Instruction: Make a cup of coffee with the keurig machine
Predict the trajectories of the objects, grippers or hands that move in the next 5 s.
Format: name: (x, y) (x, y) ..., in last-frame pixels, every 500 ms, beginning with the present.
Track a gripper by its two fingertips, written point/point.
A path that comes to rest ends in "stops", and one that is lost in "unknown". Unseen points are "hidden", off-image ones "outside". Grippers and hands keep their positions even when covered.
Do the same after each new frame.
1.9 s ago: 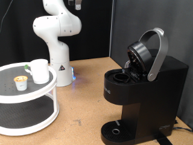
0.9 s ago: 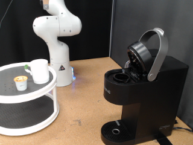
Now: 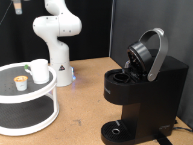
robot gripper: (19, 14)/(17, 9) (10, 15)/(10, 10) (13, 31)/(13, 24) (15, 43)/(15, 35) (17, 51)/(16, 43) (17, 64)/(17, 55) (17, 74)/(17, 65) (19, 80)/(19, 71) (20, 83)/(20, 74) (22, 86)/(21, 77) (23, 87)/(21, 79)

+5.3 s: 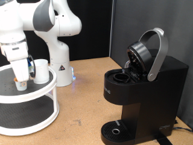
white coffee pod with orange top: (21, 83) (21, 79) (20, 74) (20, 69) (34, 56) (48, 51) (69, 44) (76, 41) (92, 35) (98, 36) (103, 38)
robot gripper: (23, 86)/(21, 80) (22, 81)/(20, 75) (22, 76)/(20, 71) (21, 70)/(19, 66) (34, 55)/(32, 51) (49, 50)/(46, 47) (70, 43)/(67, 40) (78, 40)/(74, 37) (93, 33)/(90, 32) (100, 34)/(96, 32) (105, 37)/(100, 34)

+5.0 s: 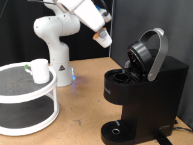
white coffee pod with orange top: (103, 38) (112, 50) (117, 59) (119, 67) (120, 72) (120, 74) (120, 75) (120, 75) (120, 75) (121, 76) (121, 78)
robot gripper: (105, 37)/(100, 34) (115, 50)/(109, 47) (121, 60)/(115, 56) (123, 67)/(117, 63) (124, 73)/(118, 68) (124, 75)/(118, 71) (126, 78)/(118, 70) (128, 78)/(118, 68) (128, 72)/(118, 63) stops

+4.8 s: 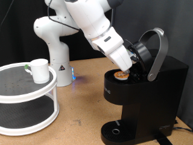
robot gripper: (128, 73)/(117, 64) (127, 70)/(117, 62) (122, 66)/(112, 58) (114, 51)/(105, 44) (108, 37)/(100, 31) (116, 25)/(106, 22) (137, 12)/(122, 12) (159, 10)/(141, 8) (177, 11)/(157, 9) (184, 16)/(167, 14) (184, 23)/(171, 21)

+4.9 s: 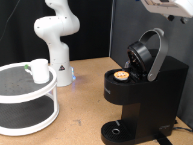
black Keurig lid with silver handle: (147, 54) (147, 54) (147, 54) (147, 54) (145, 54) (140, 56) (135, 60) (132, 66) (130, 71) (129, 72) (129, 72)
robot gripper: (185, 22)/(171, 19) (178, 28)/(171, 26) (172, 32)/(168, 30) (166, 31)/(162, 30) (157, 27)/(153, 26) (147, 28)/(143, 27) (130, 36)/(126, 35) (120, 53)/(117, 52) (112, 70)/(109, 68) (110, 77)/(108, 75) (110, 77)/(108, 76)

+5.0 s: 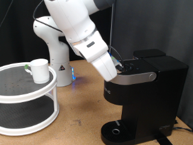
robot gripper: (110, 77)/(108, 76) (109, 73)/(106, 72) (107, 56)/(104, 55) (96, 62)/(94, 60) (88, 59)/(89, 58) (76, 54)/(77, 51) (62, 45)/(63, 42) (52, 42)/(53, 39) (42, 40)/(44, 38) (35, 39)/(37, 37) (24, 34)/(27, 31)

